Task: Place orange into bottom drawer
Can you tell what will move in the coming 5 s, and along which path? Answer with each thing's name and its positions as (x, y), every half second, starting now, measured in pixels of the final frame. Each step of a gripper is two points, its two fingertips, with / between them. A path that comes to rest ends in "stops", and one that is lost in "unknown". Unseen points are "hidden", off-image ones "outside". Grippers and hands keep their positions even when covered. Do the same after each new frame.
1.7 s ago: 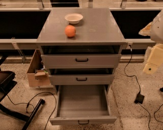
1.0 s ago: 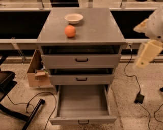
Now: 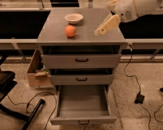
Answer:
orange: (70, 31) (70, 31) (70, 31) (70, 31) (70, 31) (70, 31) (70, 31) (70, 31) (70, 30) (74, 21) (84, 12)
robot gripper: (97, 34)/(96, 31) (88, 30)/(86, 27) (81, 30)/(80, 27) (77, 32)/(76, 29) (73, 34)/(73, 30) (69, 35)/(70, 30) (66, 36)/(68, 31) (65, 36)/(66, 30) (64, 34)/(66, 28) (68, 26)/(69, 20) (76, 18)/(77, 12)

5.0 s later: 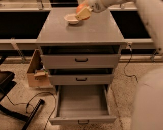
orange: (84, 12) (93, 28) (102, 44) (100, 55) (98, 66) (86, 76) (78, 87) (72, 97) (68, 103) (68, 104) (72, 103)
robot gripper: (76, 18)/(77, 12) (85, 35)/(87, 28) (94, 51)/(96, 43) (93, 62)/(94, 54) (91, 72)/(93, 66) (79, 81)/(81, 75) (72, 91)/(74, 85) (66, 100)/(67, 95) (62, 105)/(64, 101) (62, 106)/(64, 101) (67, 105)/(69, 100)

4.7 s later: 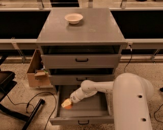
orange: (68, 104) (75, 103) (81, 101) (86, 100) (87, 100) (86, 100) (86, 100) (86, 100) (90, 104) (94, 111) (97, 112)
robot gripper: (62, 106)/(64, 101) (69, 104)/(71, 100) (77, 101)/(78, 98) (82, 100)/(83, 97) (83, 99)/(84, 97) (82, 99)/(83, 97) (82, 99)/(83, 97) (82, 99)/(83, 97) (83, 100)/(83, 98) (83, 101)/(83, 99) (88, 101)/(88, 100)

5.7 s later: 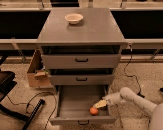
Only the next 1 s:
robot gripper: (94, 107)/(94, 105) (98, 109)/(98, 107) (103, 109)/(102, 107)

